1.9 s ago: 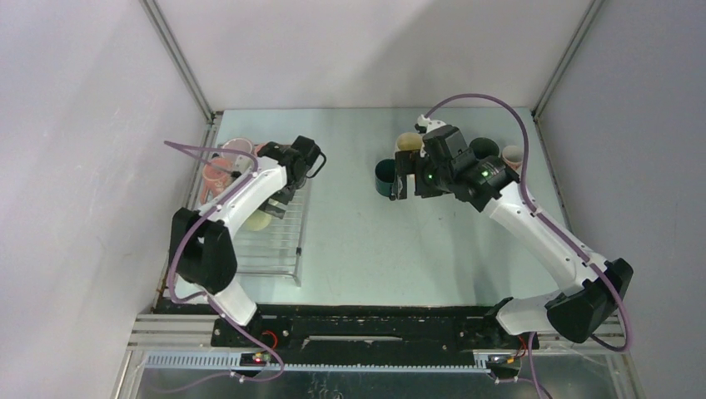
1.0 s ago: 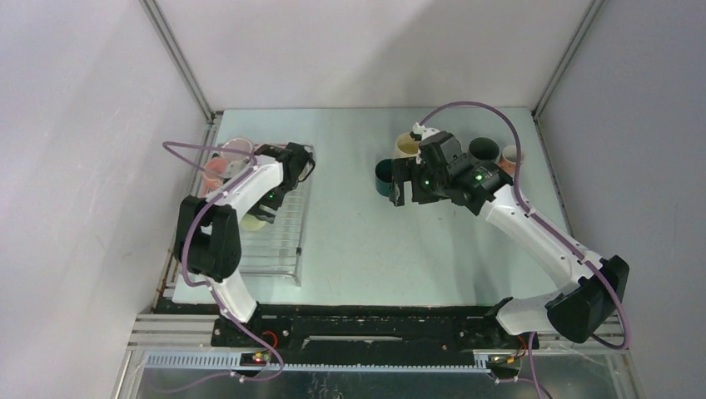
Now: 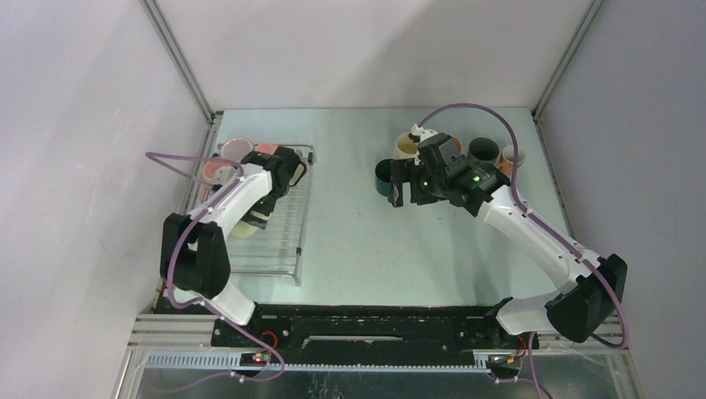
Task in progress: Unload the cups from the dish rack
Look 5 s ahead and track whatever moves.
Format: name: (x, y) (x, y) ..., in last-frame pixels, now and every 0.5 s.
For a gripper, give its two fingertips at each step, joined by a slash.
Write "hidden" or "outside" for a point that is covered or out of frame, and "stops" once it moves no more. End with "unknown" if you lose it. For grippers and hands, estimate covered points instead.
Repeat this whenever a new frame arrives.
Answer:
pale yellow mug: (245, 224) (245, 224) (245, 223) (246, 220) (249, 215) (256, 211) (266, 206) (285, 195) (301, 186) (309, 180) (313, 175)
robot's left gripper: (252, 224)/(260, 197) (257, 220)/(261, 201) (260, 220)/(262, 207) (260, 219)/(260, 217) (258, 215)/(259, 214) (260, 213)/(261, 213) (267, 206)/(268, 205) (285, 202)/(285, 202) (300, 194)/(300, 194) (312, 188)/(312, 187) (313, 189)/(315, 183)
robot's right gripper: (390, 198)/(421, 194) (391, 202)/(422, 197) (391, 204)/(422, 199) (391, 205)/(421, 200) (389, 202)/(419, 197) (380, 198)/(409, 196) (356, 191)/(381, 195) (322, 184)/(339, 194) (311, 173)/(320, 188) (310, 165)/(313, 177) (313, 166)/(313, 166)

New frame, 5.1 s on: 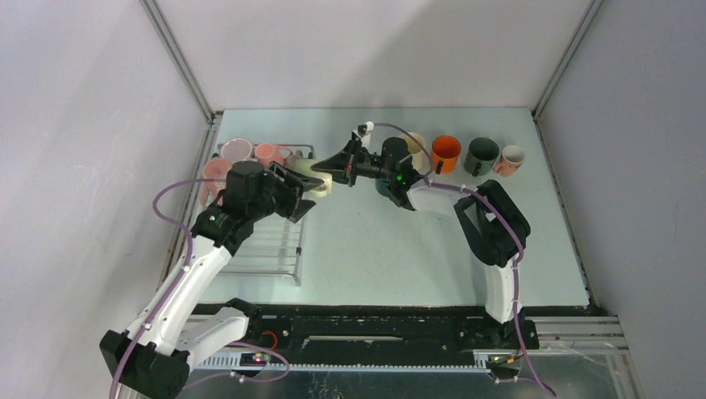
pale yellow mug: (313, 176) (340, 181) (420, 186) (443, 194) (435, 184) (431, 185) stops
robot's left gripper: (314, 201)/(321, 181) (305, 206)/(322, 182) (310, 199)/(336, 185) (311, 195)/(340, 187) (309, 196)/(338, 189) (307, 198)/(338, 191) (298, 194)/(329, 185) (257, 189)/(288, 171) (231, 197)/(254, 172) (235, 186)/(253, 160) (244, 188)/(253, 161)
robot's right gripper: (313, 169)/(313, 169) (333, 168)/(333, 168) (412, 179)/(412, 179) (430, 193)/(430, 193) (421, 180)/(421, 180) (417, 183)/(422, 183) (410, 178)/(423, 180) (409, 168)/(435, 170) (395, 173)/(423, 174) (389, 175)/(416, 175) (388, 180)/(415, 180)

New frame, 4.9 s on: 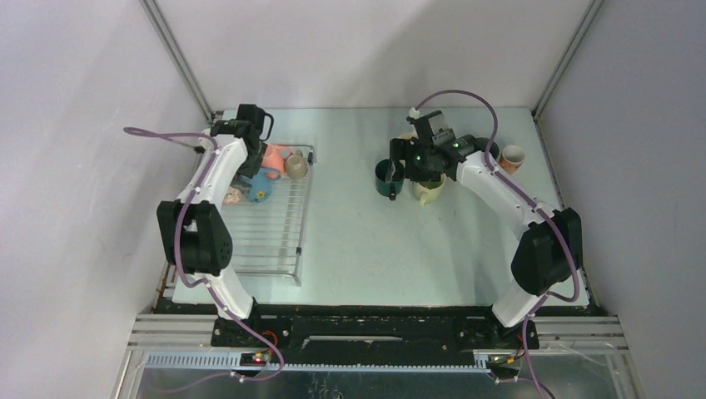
light blue mug: (258, 185) (258, 186) (258, 188) (258, 190) (259, 193) (263, 199) (268, 198) (273, 195) (280, 194) (289, 188) (295, 176)
robot's left gripper: (244, 189)/(254, 161) (247, 190)/(253, 165) (249, 196)/(254, 169) (251, 200)/(258, 174) (252, 198)/(258, 177) (252, 205)/(265, 186) (255, 202)/(273, 185) (258, 197)/(278, 180) (264, 197)/(284, 181) (274, 192)/(292, 175) (281, 183)/(297, 164)
robot's right gripper: (388, 180)/(415, 180) (387, 180)/(414, 180) (387, 180)/(414, 180) (387, 180)/(414, 180) (387, 182)/(414, 181) (384, 182)/(410, 182) (367, 178)/(391, 180) (342, 170)/(361, 177) (328, 167)/(342, 177) (321, 162)/(330, 173) (316, 165)/(324, 176)

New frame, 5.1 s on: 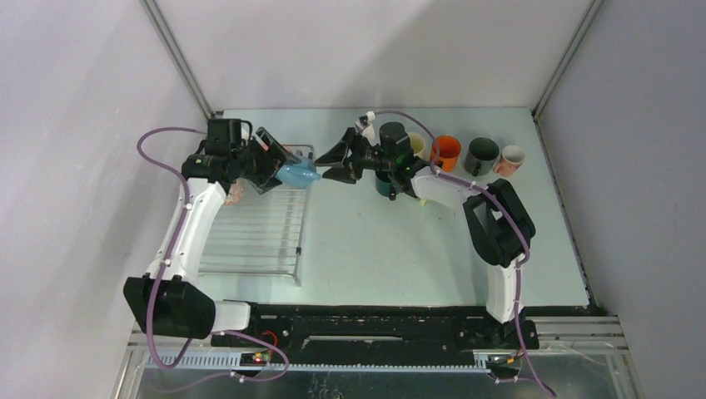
light blue mug: (297, 173) (305, 162) (312, 161) (317, 158) (331, 151) (388, 158) (470, 177) (472, 182) stops
robot's left gripper: (283, 180)/(299, 161) (293, 169)/(306, 149) (304, 169)/(313, 148) (310, 170)/(318, 146) (316, 160)/(324, 136) (321, 171)/(337, 155) (331, 181)/(356, 176) (327, 185)/(353, 183) (327, 185)/(353, 184) (326, 187)/(353, 185) (318, 185)/(346, 182)
robot's right gripper: (315, 163)/(322, 174) (313, 155)/(316, 167) (316, 151)/(316, 154) (321, 149)/(321, 149) (337, 142)/(337, 142) (387, 151)/(387, 151) (463, 169)/(463, 169) (465, 177)/(465, 177) (461, 181)/(461, 181) (457, 179)/(462, 180) (449, 174)/(468, 176)

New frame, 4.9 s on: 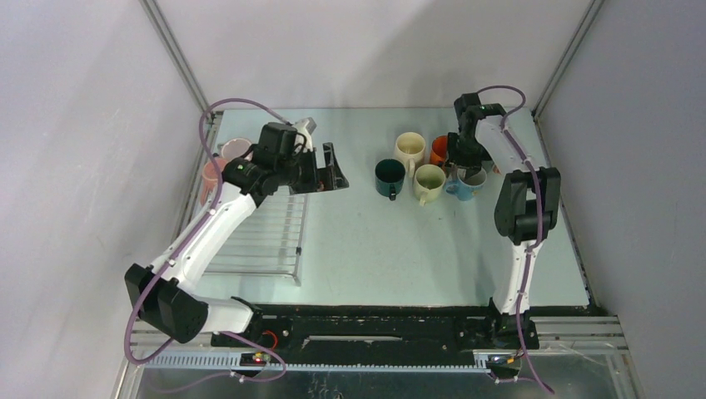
robot's left gripper: (319, 187)/(347, 184) (275, 177)/(307, 166) (251, 166)/(278, 145) (260, 157)/(274, 130) (264, 166)/(271, 139) (267, 165)/(271, 139) (270, 168)/(273, 146) (271, 176)/(274, 153) (269, 177)/(276, 154) (268, 177)/(278, 156) (265, 171)/(278, 150)
robot's right gripper: (449, 175)/(466, 178) (436, 158)/(468, 162) (399, 168)/(429, 167) (392, 173)/(422, 171) (389, 176)/(418, 173) (385, 177)/(414, 175) (385, 178)/(414, 175) (384, 178)/(413, 175) stops

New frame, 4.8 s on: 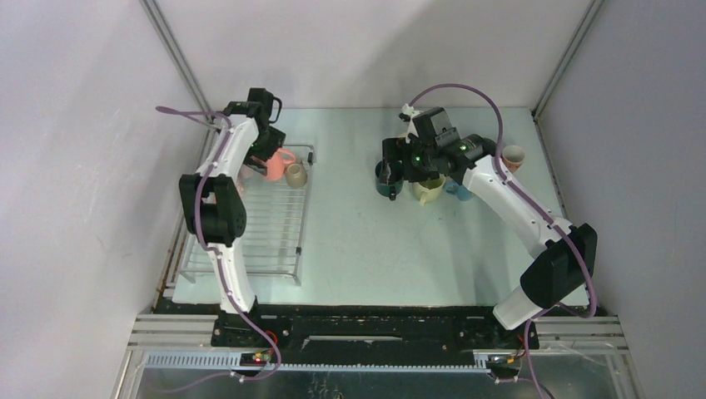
salmon pink mug: (276, 164) (278, 159) (283, 157) (287, 160) (288, 166) (290, 165) (292, 165) (298, 159) (301, 154) (303, 151) (307, 150)
robot's left gripper: (265, 173)/(277, 151) (267, 168)/(280, 146) (273, 164)/(286, 140) (279, 173)/(291, 149) (283, 177)/(294, 152) (283, 175)/(295, 150) (287, 177)/(298, 151) (294, 172)/(302, 145) (298, 167)/(305, 139) (302, 164)/(308, 135) (306, 159)/(312, 130)
robot's right gripper: (381, 181)/(410, 177) (366, 168)/(393, 166) (328, 174)/(351, 172) (306, 161)/(324, 161) (296, 161)/(311, 162) (295, 161)/(308, 164) (295, 162)/(307, 166) (299, 153)/(306, 158) (305, 153)/(307, 156) (307, 156)/(307, 156) (311, 152)/(311, 152)

